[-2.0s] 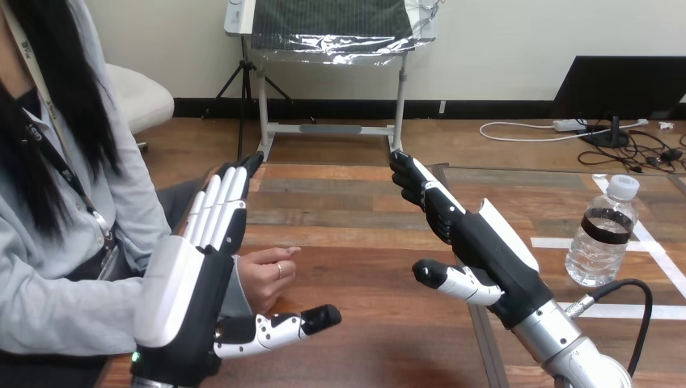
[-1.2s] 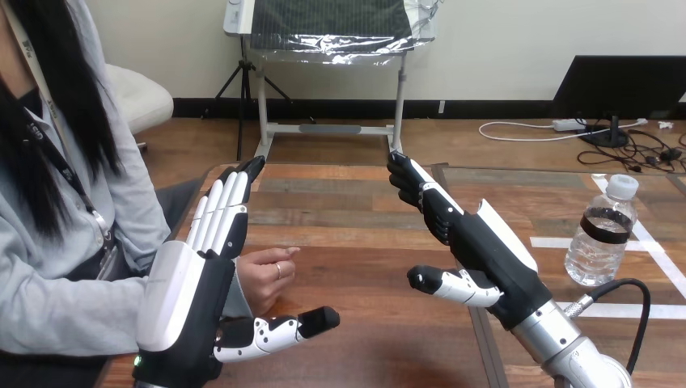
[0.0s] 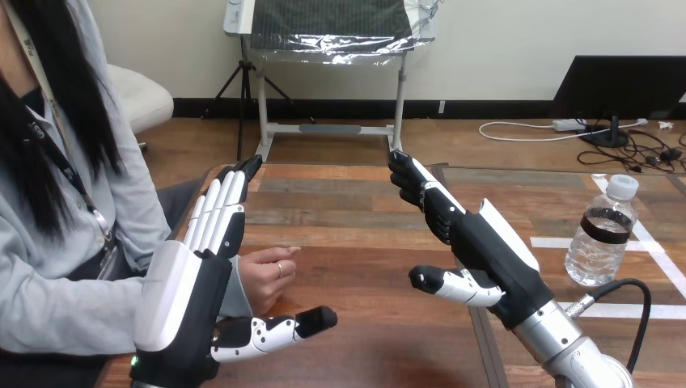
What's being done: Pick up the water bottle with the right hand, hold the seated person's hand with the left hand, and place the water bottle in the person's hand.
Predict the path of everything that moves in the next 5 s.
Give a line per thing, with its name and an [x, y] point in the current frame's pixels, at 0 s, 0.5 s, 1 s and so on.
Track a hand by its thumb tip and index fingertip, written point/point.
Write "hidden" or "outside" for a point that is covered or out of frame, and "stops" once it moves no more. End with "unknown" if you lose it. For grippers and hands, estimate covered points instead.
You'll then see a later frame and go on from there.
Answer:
left robot hand: [332, 316]/[259, 156] [327, 313]/[254, 154] [325, 313]/[254, 153] [325, 316]/[257, 157] [326, 318]/[259, 160] [323, 319]/[258, 160] [319, 320]/[255, 159] [316, 319]/[252, 158] [314, 321]/[248, 158] [311, 327]/[245, 163] [305, 333]/[240, 166]
right robot hand: [413, 274]/[392, 152] [415, 269]/[399, 149] [442, 238]/[447, 121] [485, 205]/[515, 97] [530, 171]/[581, 71] [565, 137]/[627, 42] [593, 113]/[661, 32] [611, 107]/[680, 41] [623, 114]/[684, 57] [634, 121]/[684, 72] [632, 125]/[684, 88]

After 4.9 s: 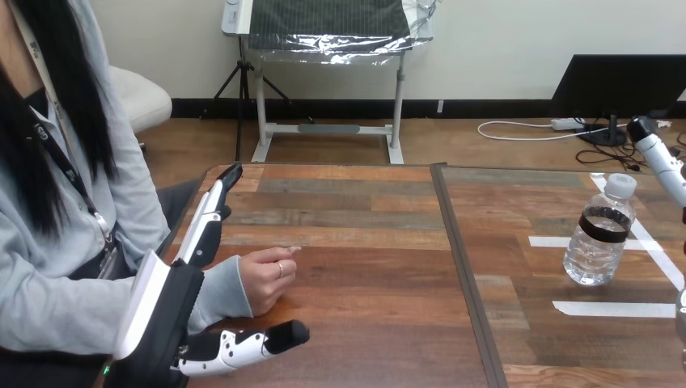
clear plastic water bottle: [600, 235] [600, 235] [600, 235] [600, 235] [600, 235] [600, 235] [596, 235] [591, 236] stops
left robot hand: [305, 332]/[240, 166] [305, 338]/[240, 168] [304, 340]/[239, 168] [304, 342]/[238, 166] [302, 343]/[234, 166] [302, 343]/[233, 163] [300, 344]/[230, 161] [296, 346]/[226, 160] [293, 348]/[221, 160] [289, 352]/[216, 160] [284, 354]/[209, 158]
right robot hand: [635, 123]/[684, 84] [622, 133]/[684, 107] [605, 154]/[683, 132] [588, 169]/[669, 150] [576, 181]/[655, 160] [569, 193]/[643, 177] [565, 197]/[638, 184] [563, 199]/[635, 187] [560, 205]/[632, 190] [556, 215]/[627, 195] [551, 225]/[618, 203]

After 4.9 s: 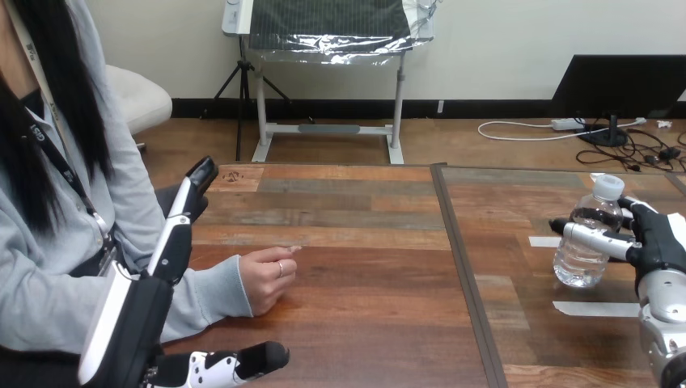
clear plastic water bottle: [588, 236] [580, 240] [576, 243] [572, 245] [559, 244] [545, 237] [531, 224] [521, 205] [516, 192] [508, 187] [501, 185]
left robot hand: [285, 354]/[211, 159] [280, 354]/[202, 155] [279, 355]/[200, 154] [279, 364]/[200, 163] [280, 365]/[203, 166] [288, 360]/[209, 168] [297, 351]/[217, 170] [292, 351]/[224, 174] [270, 360]/[229, 192] [248, 352]/[233, 199] [226, 335]/[229, 202]
right robot hand: [552, 224]/[621, 200] [548, 229]/[610, 213] [546, 228]/[603, 218] [543, 227]/[597, 220] [532, 224]/[585, 219] [520, 215]/[572, 211] [507, 202]/[558, 196] [497, 185]/[546, 173] [490, 172]/[537, 155] [480, 168]/[527, 148] [473, 167]/[520, 146]

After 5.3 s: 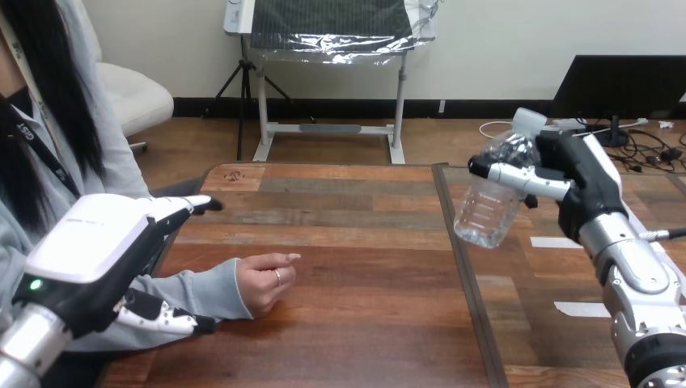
clear plastic water bottle: [499, 181] [499, 168] [502, 165] [505, 167] [507, 166] [509, 164] [508, 166] [506, 168] [494, 175] [469, 191] [438, 213]
left robot hand: [213, 326]/[221, 206] [194, 329]/[203, 221] [188, 343]/[196, 247] [183, 355]/[191, 267] [184, 353]/[189, 270] [185, 351]/[183, 270] [186, 344]/[183, 269] [184, 340]/[185, 268] [184, 339]/[188, 268] [186, 341]/[190, 269] [190, 344]/[194, 271]
right robot hand: [472, 164]/[519, 143] [471, 153]/[520, 129] [471, 152]/[523, 124] [474, 154]/[526, 125] [476, 154]/[528, 124] [478, 152]/[531, 121] [478, 154]/[531, 122] [476, 157]/[529, 125] [464, 164]/[514, 132] [439, 179]/[485, 148] [408, 201]/[451, 170]
person's hand: [299, 256]/[289, 270] [299, 256]/[289, 270] [302, 259]/[292, 273] [307, 266]/[296, 278] [312, 270]/[300, 281] [314, 271]/[301, 282] [314, 271]/[301, 282] [315, 271]/[301, 283] [313, 271]/[300, 283] [311, 269]/[300, 283] [314, 268]/[318, 296]

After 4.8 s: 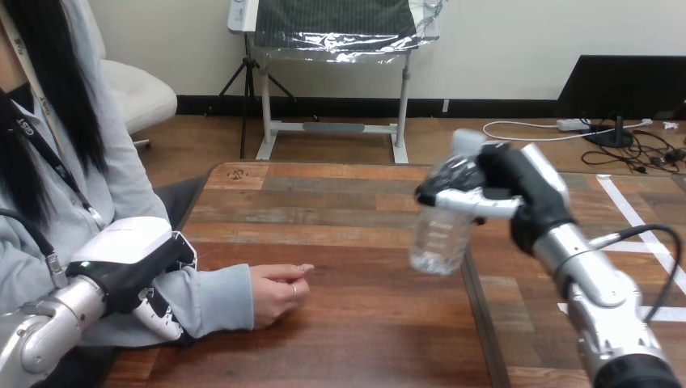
clear plastic water bottle: [448, 205] [423, 225] [412, 234] [400, 243] [388, 252] [378, 241] [368, 230] [372, 234] [375, 238] [376, 232] [376, 220]
left robot hand: [189, 343]/[192, 270] [192, 346]/[198, 271] [207, 337]/[214, 262] [223, 328]/[230, 252] [238, 319]/[245, 242] [243, 307]/[252, 230] [248, 295]/[258, 218] [249, 298]/[261, 220] [251, 301]/[263, 222] [251, 302]/[266, 222] [255, 298]/[271, 218]
right robot hand: [418, 193]/[462, 162] [393, 213]/[435, 181] [381, 223]/[421, 190] [368, 233]/[407, 198] [355, 242]/[393, 207] [344, 233]/[383, 195] [333, 224]/[373, 183] [337, 229]/[378, 186] [340, 234]/[383, 189] [342, 228]/[385, 183] [344, 218]/[383, 166]
person's hand: [312, 268]/[303, 285] [317, 269]/[340, 312] [328, 268]/[360, 310] [339, 267]/[381, 308] [350, 266]/[401, 307] [352, 251]/[401, 283] [354, 237]/[401, 259] [357, 240]/[403, 264] [360, 243]/[405, 268] [360, 238]/[407, 262] [359, 227]/[408, 250]

